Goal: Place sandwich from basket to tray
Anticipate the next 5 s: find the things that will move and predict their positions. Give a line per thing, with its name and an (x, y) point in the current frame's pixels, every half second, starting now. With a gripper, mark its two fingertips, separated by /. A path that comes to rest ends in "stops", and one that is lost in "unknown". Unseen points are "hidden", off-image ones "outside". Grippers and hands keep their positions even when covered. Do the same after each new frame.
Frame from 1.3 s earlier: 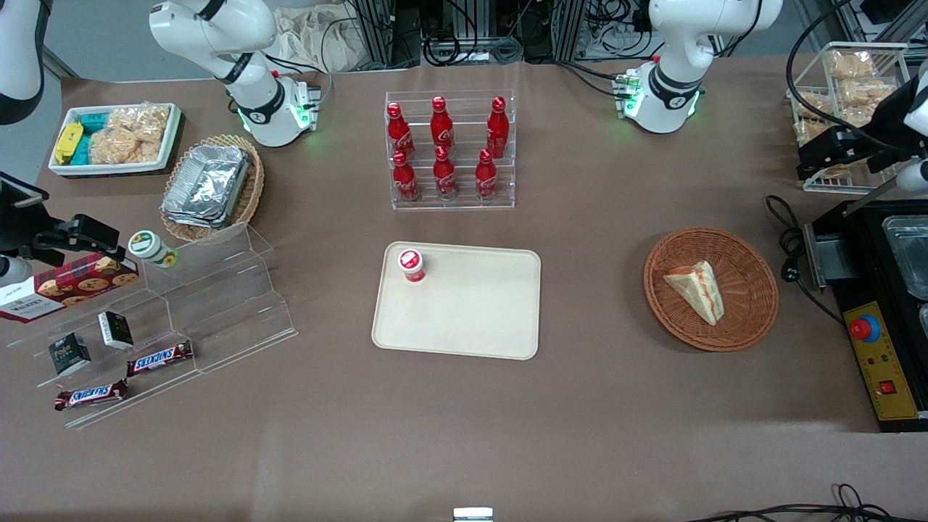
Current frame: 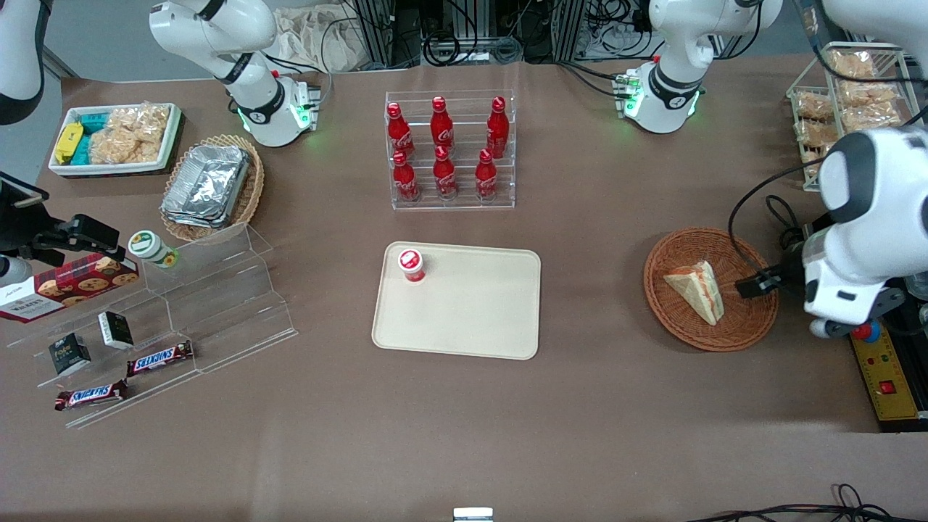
wrapped triangular sandwich: (697, 289) (697, 289) (697, 289) (704, 297) (733, 275) hidden hidden hidden hidden hidden (515, 310)
gripper: (744, 294)/(785, 271) (705, 303)/(736, 280) (691, 299)/(718, 277) (702, 301)/(713, 292) (732, 283)/(740, 278) (711, 214)/(720, 210) (572, 205)/(582, 202) (513, 277)/(521, 275) (513, 305)/(521, 303) (502, 315)/(531, 305) (546, 325)/(585, 299)

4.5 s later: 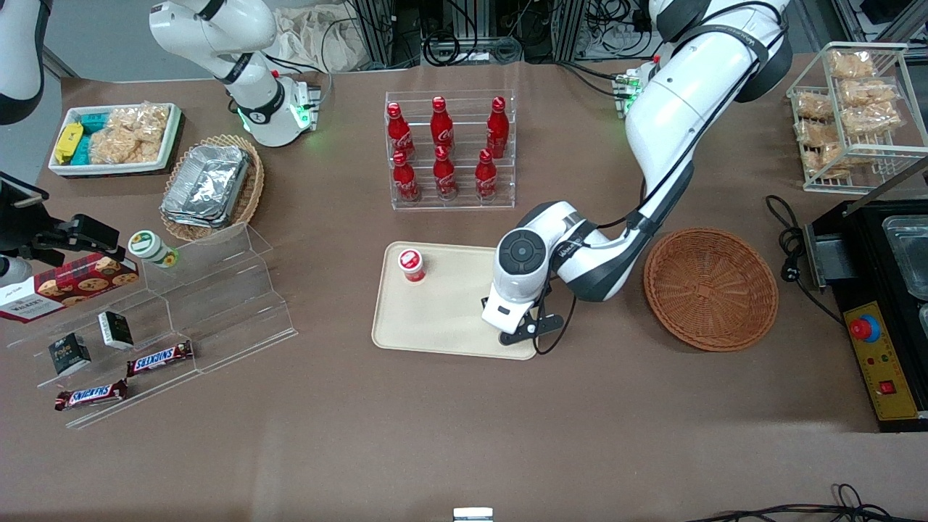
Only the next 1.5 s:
gripper: (502, 315)/(531, 305) (546, 325)/(585, 299) (643, 296)/(687, 267) (763, 263)/(820, 248)

